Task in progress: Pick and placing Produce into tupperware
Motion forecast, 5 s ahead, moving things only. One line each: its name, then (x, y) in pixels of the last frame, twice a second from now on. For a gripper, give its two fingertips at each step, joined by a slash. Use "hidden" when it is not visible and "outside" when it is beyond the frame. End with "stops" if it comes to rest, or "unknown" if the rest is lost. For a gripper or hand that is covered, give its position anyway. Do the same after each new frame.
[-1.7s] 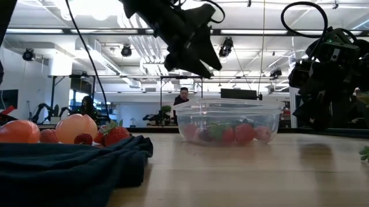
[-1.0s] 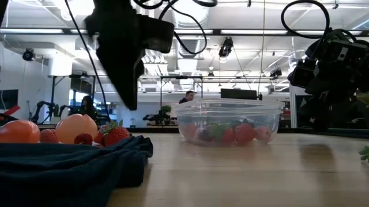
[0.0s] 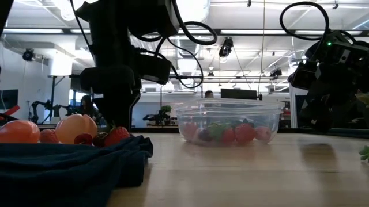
robot's left gripper: (125, 140)/(123, 142) (159, 103)/(159, 103) (226, 76)/(229, 72) (168, 77)/(170, 69) (119, 108)/(115, 106) (114, 127)/(110, 127) (110, 140)/(104, 143) (107, 139)/(102, 142) (108, 138)/(103, 141) (113, 136)/(108, 139) (113, 136)/(109, 139)
robot's right gripper: (307, 97)/(299, 116) (308, 99)/(301, 118) (309, 100)/(303, 119) (312, 103)/(306, 123) (311, 107)/(306, 126) (311, 107)/(306, 126) (311, 107)/(306, 126) (305, 53)/(289, 74) (293, 10)/(276, 33) outside/(286, 5) outside/(322, 1)

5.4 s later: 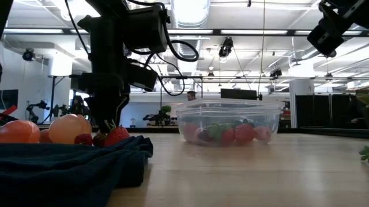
small leafy strawberry: (102, 136) (102, 136) (102, 136) (102, 136) (102, 136) (102, 136) (103, 135) (104, 134) (104, 133) (167, 76) (212, 110)
robot's left gripper: (112, 136)/(108, 139) (113, 136)/(110, 139) (113, 136)/(110, 138) (113, 136)/(110, 138) (113, 136)/(110, 138) (113, 136)/(111, 138) (117, 135)/(114, 138) (106, 136)/(98, 139) (105, 136)/(101, 138) (164, 83)/(163, 83) (211, 80)/(217, 77)
robot's right gripper: outside/(321, 3) outside outside/(323, 13) outside/(317, 23) (323, 24)/(304, 45) (315, 39)/(299, 57) (313, 46)/(298, 64) stops

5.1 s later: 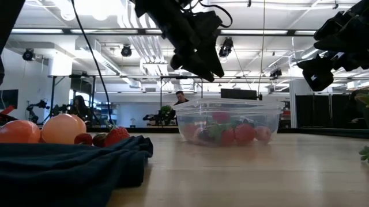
large red strawberry: (117, 136) (117, 136) (117, 136) (117, 136) (117, 136) (114, 135) (124, 117) (186, 107) (204, 124) stops
dark red cherry: (84, 141) (84, 141) (84, 141) (84, 141) (84, 141) (82, 141) (79, 140) (87, 141) (84, 141) (84, 141) (65, 141)
robot's left gripper: (211, 80)/(219, 77) (178, 77)/(188, 69) (116, 81)/(102, 70) (119, 113)/(106, 115) (128, 129)/(115, 134) (121, 139)/(114, 143) (123, 118)/(116, 121) (202, 73)/(204, 74) (170, 86)/(173, 83) (106, 96)/(99, 96) (98, 125)/(95, 128)

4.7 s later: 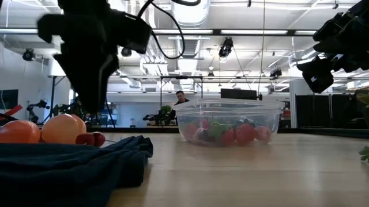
dark red cherry: (85, 141) (52, 141) (51, 141) (48, 142) (44, 142) (47, 142) (44, 142) (46, 142) stops
red cherry with stem: (97, 139) (97, 139) (101, 140) (146, 99) (191, 58) hidden hidden hidden hidden hidden hidden
robot's left gripper: (100, 108)/(94, 110) (90, 133)/(88, 136) (95, 142)/(95, 143) (100, 141)/(101, 141) (188, 65)/(191, 62) (196, 87)/(206, 80) (94, 65)/(68, 47) (62, 113)/(28, 114) (55, 131)/(28, 134) (54, 139)/(29, 144) (49, 146)/(34, 150)

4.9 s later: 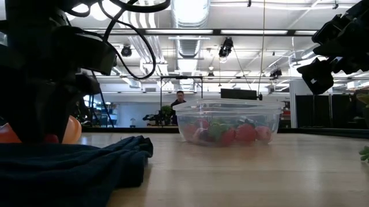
dark red cherry: (48, 142) (47, 142) (103, 105) (149, 113) (194, 121) (204, 124) stops
pale orange peach: (59, 130) (59, 130) (59, 130) (59, 130) (59, 130) (59, 130) (59, 130) (59, 130) (59, 130) (77, 118) (94, 106)
robot's left gripper: (52, 143)/(35, 147) (48, 147)/(34, 150) (106, 107)/(100, 109) (211, 64)/(214, 61) (207, 79)/(216, 70) (104, 76)/(100, 70) (82, 82)/(74, 78) (75, 103)/(65, 103) (66, 119)/(54, 123) (67, 130)/(55, 136) (68, 128)/(61, 131)

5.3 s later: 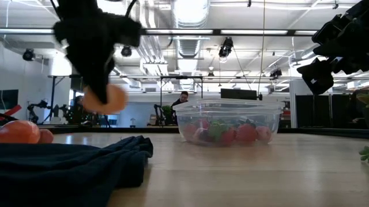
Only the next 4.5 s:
pale orange peach: (104, 99) (153, 94) (201, 89) (228, 96) (224, 118) stops
robot's left gripper: (107, 102)/(104, 102) (191, 56)/(198, 49) (215, 57)/(224, 41) (207, 81)/(223, 60) (85, 95)/(80, 91) (49, 111)/(54, 110) (31, 116)/(61, 113) (16, 141)/(48, 143) (19, 137)/(45, 141) (30, 137)/(50, 139)

